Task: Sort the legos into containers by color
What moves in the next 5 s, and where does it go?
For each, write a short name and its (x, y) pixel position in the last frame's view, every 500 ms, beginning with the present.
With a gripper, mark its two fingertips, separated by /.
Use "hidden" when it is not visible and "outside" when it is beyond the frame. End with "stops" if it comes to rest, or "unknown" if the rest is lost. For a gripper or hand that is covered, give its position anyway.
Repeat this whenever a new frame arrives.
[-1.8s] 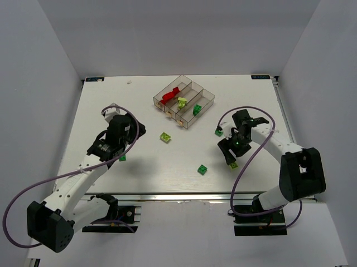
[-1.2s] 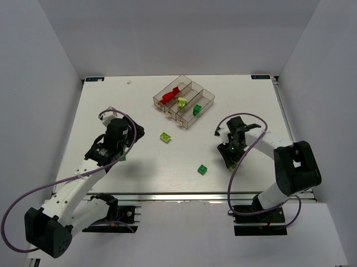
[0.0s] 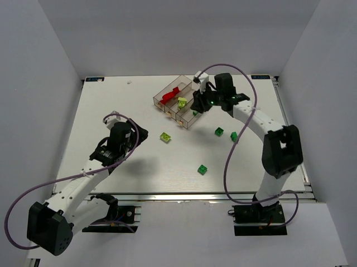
robot's left gripper: (137, 139)/(147, 131) (140, 140)/(149, 132) (142, 140)/(152, 132) (145, 140)/(154, 132) (151, 140)/(164, 130) (157, 138)/(171, 128) (159, 136)/(172, 128) (159, 139)/(169, 133) (161, 134)/(167, 131) (170, 90)/(176, 90) (175, 92)/(180, 94)
robot's right gripper: (191, 107)/(195, 103) (180, 90)/(184, 86) (181, 93)/(185, 89) (179, 94)/(189, 85) (189, 97)/(194, 87) (199, 117)/(203, 109) (203, 119)/(207, 112) (205, 117)/(210, 111) stops

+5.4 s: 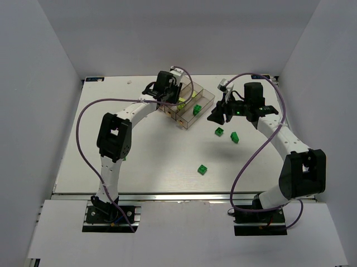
square green lego brick: (219, 132) (219, 132) (219, 132) (219, 132) hidden hidden hidden hidden hidden (186, 116) (186, 116)
robot's left gripper: (173, 96)/(178, 98) (167, 92)/(182, 97) (149, 103)/(166, 101) (140, 132)/(155, 126) (138, 138)/(152, 130) (137, 138)/(152, 130) (137, 139)/(151, 131) (138, 140)/(151, 132) (141, 142)/(154, 133) (150, 143)/(159, 138) (124, 135)/(140, 134)
robot's right gripper: (207, 118)/(211, 112) (208, 118)/(213, 111) (214, 126)/(225, 118) (218, 132)/(227, 126) (216, 134)/(223, 127) (217, 134)/(221, 130) (204, 114)/(207, 109) (188, 108)/(191, 104) (187, 111)/(192, 105) (186, 114)/(193, 103) (193, 130)/(196, 116)

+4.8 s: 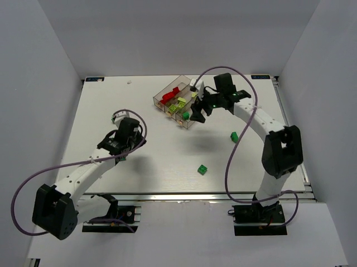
tiny green lego brick: hidden (125, 142) (125, 142) (125, 142) (126, 143) (126, 143) hidden hidden hidden (190, 112) (190, 112)
robot's left gripper: (139, 140)/(143, 138) (121, 132)/(136, 138) (121, 136)/(132, 142) (125, 138)/(132, 143) (128, 140)/(130, 141) (127, 139)/(129, 141) (139, 124)/(141, 125) (180, 108)/(182, 109) (185, 100)/(192, 101) (176, 99)/(181, 99) (130, 122)/(146, 115)
robot's right gripper: (190, 119)/(195, 105) (194, 133)/(197, 119) (195, 132)/(199, 118) (195, 130)/(198, 117) (195, 130)/(199, 117) (196, 130)/(200, 117) (196, 131)/(200, 118) (209, 127)/(214, 115) (211, 129)/(218, 117) (219, 120)/(232, 112) (230, 130)/(242, 125)

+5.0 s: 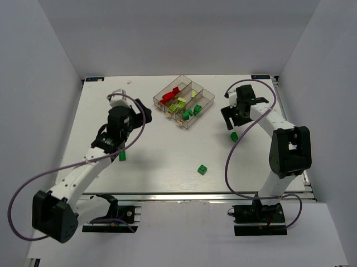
sloped green lego brick: (235, 137) (235, 137) (229, 130) (213, 108) (202, 101) (200, 105) stops
robot's left gripper: (133, 116)/(150, 110) (127, 134)/(142, 126) (130, 136)/(144, 128) (140, 139)/(153, 133) (144, 141)/(156, 135) (165, 144)/(175, 143) (197, 151)/(209, 156) (203, 159)/(215, 167) (199, 164)/(209, 172) (199, 165)/(205, 169) (182, 118)/(188, 119)
robot's right gripper: (229, 129)/(242, 124) (231, 135)/(239, 133) (229, 133)/(233, 132) (207, 103)/(210, 100) (199, 97)/(204, 94) (199, 97)/(206, 92) (207, 107)/(213, 98) (213, 110)/(218, 104) (214, 110)/(219, 105) (215, 111)/(221, 105) (219, 112)/(219, 112)

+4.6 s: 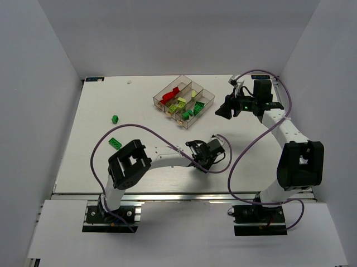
long green lego brick: (115, 144) hidden hidden hidden hidden (115, 144) (115, 144) (116, 144) (118, 140) (143, 110) (176, 101)
robot's left gripper: (199, 163)/(205, 167) (181, 107)/(187, 107) (187, 104)/(192, 104) (184, 104)/(195, 105) (156, 111)/(162, 109) (111, 141)/(126, 131) (109, 149)/(122, 140) (112, 146)/(120, 141) (116, 142)/(121, 139) (150, 107)/(154, 105) (185, 97)/(190, 96)
robot's right gripper: (215, 112)/(221, 107) (219, 113)/(219, 113) (219, 117)/(220, 117) (218, 119)/(221, 116) (213, 124)/(216, 120) (201, 136)/(206, 125) (202, 135)/(207, 124) (202, 134)/(207, 124) (203, 133)/(207, 125) (208, 126)/(208, 126) (211, 124)/(211, 124)

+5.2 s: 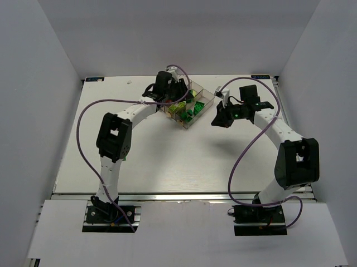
long green lego brick: (187, 97) (190, 112) stops
long green lego brick: (122, 154) hidden (122, 154) (122, 154) (122, 154) (122, 154) (122, 154) (123, 154) (142, 145) (176, 120) (187, 110)
robot's left gripper: (188, 97)/(193, 97) (187, 107)/(196, 106) (178, 105)/(186, 104) (126, 124)/(142, 117) (115, 147)/(131, 139) (118, 154)/(133, 147) (116, 155)/(129, 150) (120, 154)/(126, 152) (138, 147)/(144, 145) (178, 116)/(183, 115) (187, 109)/(192, 108)
robot's right gripper: (212, 124)/(212, 123) (212, 123)/(213, 123) (212, 125)/(214, 122) (209, 128)/(216, 117) (206, 131)/(212, 121) (206, 131)/(211, 123) (206, 131)/(210, 123) (206, 131)/(211, 123) (206, 131)/(211, 123) (208, 129)/(211, 124) (210, 129)/(213, 124)

